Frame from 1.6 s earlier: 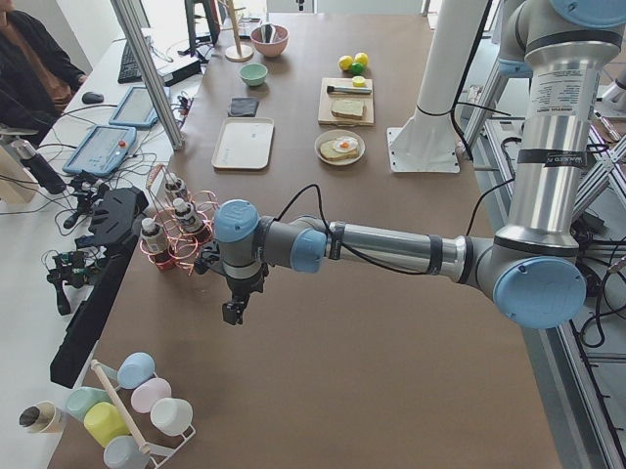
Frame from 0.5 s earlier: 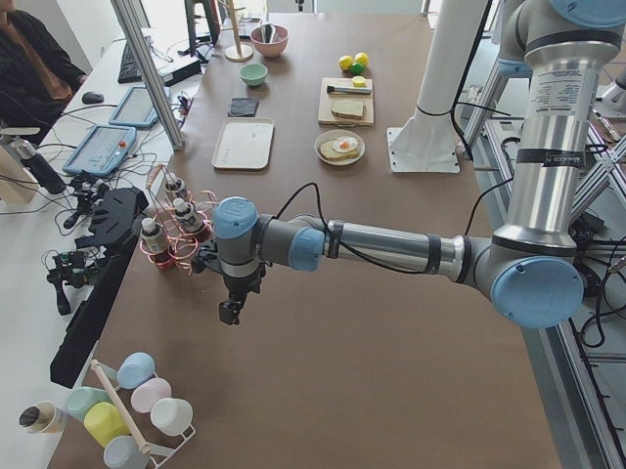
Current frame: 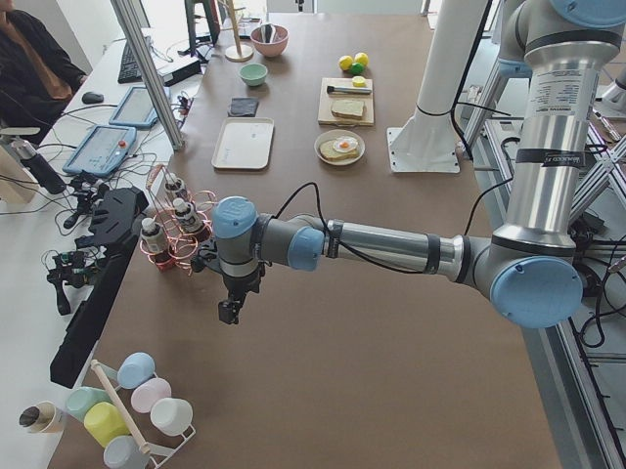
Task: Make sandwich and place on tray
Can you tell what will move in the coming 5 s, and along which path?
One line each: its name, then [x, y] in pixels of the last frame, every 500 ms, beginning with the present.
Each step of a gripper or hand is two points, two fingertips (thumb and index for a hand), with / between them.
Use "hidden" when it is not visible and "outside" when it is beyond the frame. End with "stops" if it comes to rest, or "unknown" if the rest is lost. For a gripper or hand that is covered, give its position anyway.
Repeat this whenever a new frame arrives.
human hand: outside outside outside [79, 87]/[84, 90] [92, 90]/[99, 93] stops
robot's left gripper: [236, 322]/[255, 294] [238, 325]/[258, 297] [242, 328]/[260, 299] [247, 333]/[265, 303] [249, 334]/[267, 304] [249, 334]/[267, 304] [249, 333]/[267, 304] [246, 328]/[264, 299] [244, 302]/[261, 275] [250, 261]/[266, 237] [246, 210]/[264, 189]

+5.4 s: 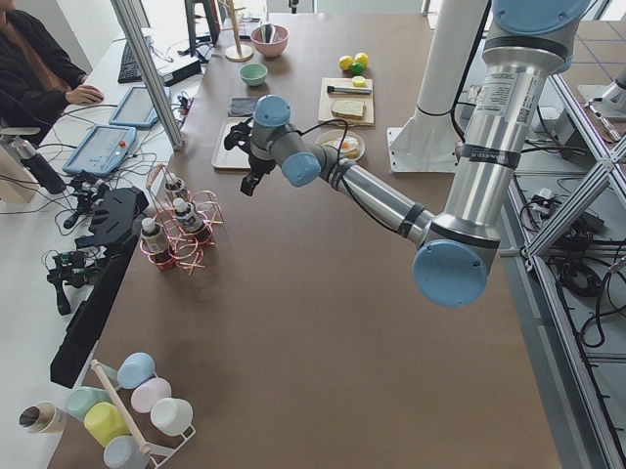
robot's left gripper: [249, 195]/[266, 175] [266, 184]/[275, 162] [278, 176]/[284, 153] [286, 170]/[290, 146] stops
robot's right gripper: [293, 15]/[291, 9] [290, 20]/[290, 16] [298, 41]/[298, 37] [311, 63]/[312, 61] [323, 77]/[324, 74] [336, 94]/[337, 88] [344, 102]/[345, 96] [346, 105]/[347, 100] [346, 106]/[347, 104] [346, 103]/[346, 103] [345, 93]/[345, 93]

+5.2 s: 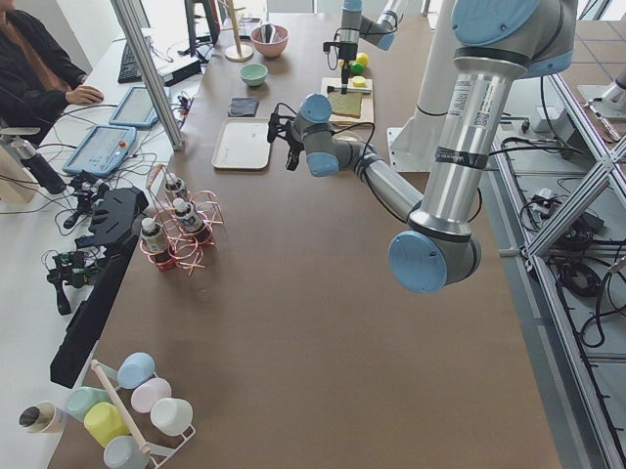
plain bread slice: [345, 104] [345, 115] [344, 126] [343, 137] stops
robot's left gripper: [287, 167]/[291, 143] [287, 168]/[291, 144] [287, 168]/[291, 145] [287, 169]/[291, 146] [287, 169]/[291, 146] [287, 169]/[291, 146] [286, 166]/[290, 142] [294, 160]/[296, 137] [312, 162]/[314, 140] [330, 166]/[331, 148] [339, 170]/[340, 158]
robot's right gripper: [343, 96]/[343, 96] [338, 109]/[338, 109] [340, 121]/[340, 121] [340, 129]/[340, 129] [343, 134]/[343, 134] [338, 133]/[339, 133] [325, 116]/[328, 118] [303, 91]/[310, 92] [293, 75]/[298, 73] [291, 63]/[294, 59] [290, 62]/[293, 58]

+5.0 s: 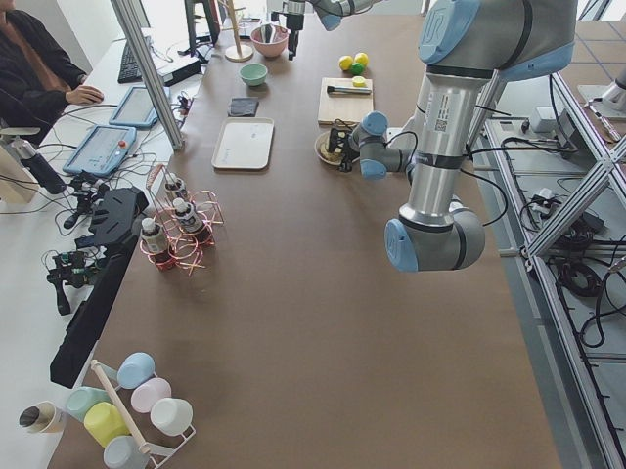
plain bread slice: [344, 142] [344, 142] [345, 141] [347, 141] [342, 137] [336, 132] [307, 124] [276, 116] [252, 120] [248, 126] [245, 130]
round cream plate: [339, 148] [339, 148] [341, 147] [343, 146] [338, 142] [332, 136] [304, 128] [273, 120] [250, 124] [246, 131] [243, 136]
bread slice with fried egg: [339, 149] [339, 149] [341, 148] [343, 147] [338, 143] [332, 138] [304, 130] [274, 122] [251, 126] [246, 133] [243, 137]
robot's left gripper: [338, 170]/[340, 157] [339, 172]/[340, 162] [339, 170]/[340, 163] [340, 167]/[341, 166] [341, 162]/[341, 161] [330, 155]/[330, 154] [311, 140]/[311, 140] [286, 137]/[286, 137] [259, 142]/[259, 142] [251, 150]/[251, 150] [254, 152]/[253, 151]

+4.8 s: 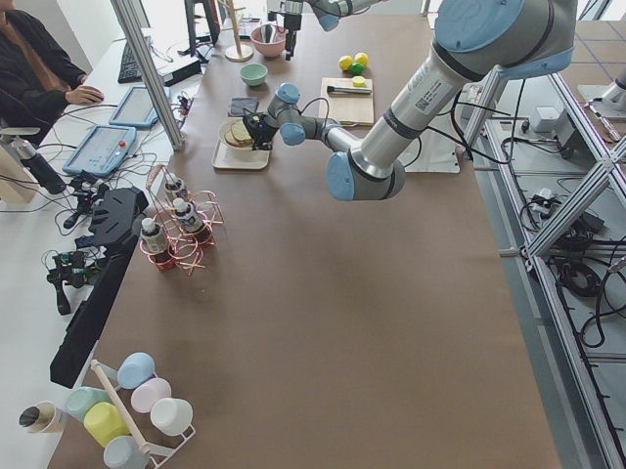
robot's left gripper: [253, 151]/[253, 150] [254, 154]/[254, 153] [255, 159]/[250, 144] [254, 153]/[249, 133] [261, 157]/[263, 137] [264, 157]/[268, 136] [258, 159]/[262, 135] [253, 185]/[264, 161] [229, 224]/[246, 200] [206, 267]/[231, 245] [231, 305]/[253, 279]
robot's right gripper: [287, 62]/[291, 58] [287, 62]/[290, 58] [286, 60]/[289, 57] [285, 56]/[288, 53] [280, 46]/[284, 43] [281, 36]/[285, 35] [284, 30]/[287, 27] [292, 20]/[293, 18] [296, 19]/[294, 14] [302, 4]/outside outside

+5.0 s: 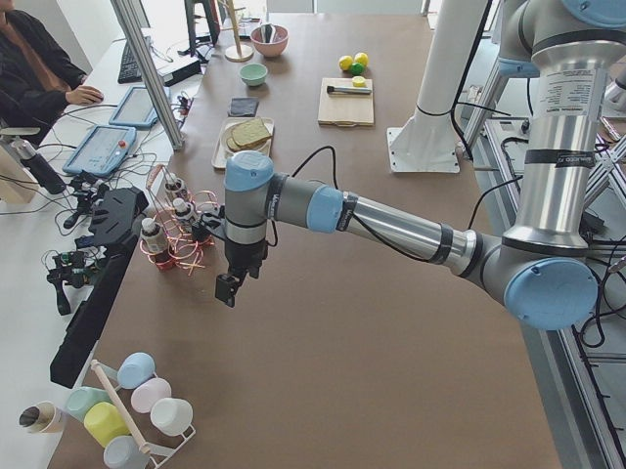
human hand: [96, 90]/[104, 94] [78, 79]/[84, 84] [63, 99]/[69, 102] outside outside outside outside outside outside outside outside
robot's left gripper: [228, 302]/[251, 277] [258, 309]/[275, 279] [276, 330]/[289, 298] [287, 340]/[297, 305] [287, 336]/[296, 301] [283, 333]/[293, 299] [279, 331]/[290, 297] [278, 331]/[289, 297] [277, 331]/[288, 297] stops
robot's right gripper: outside [310, 3]/outside [305, 10]/[304, 2] stops

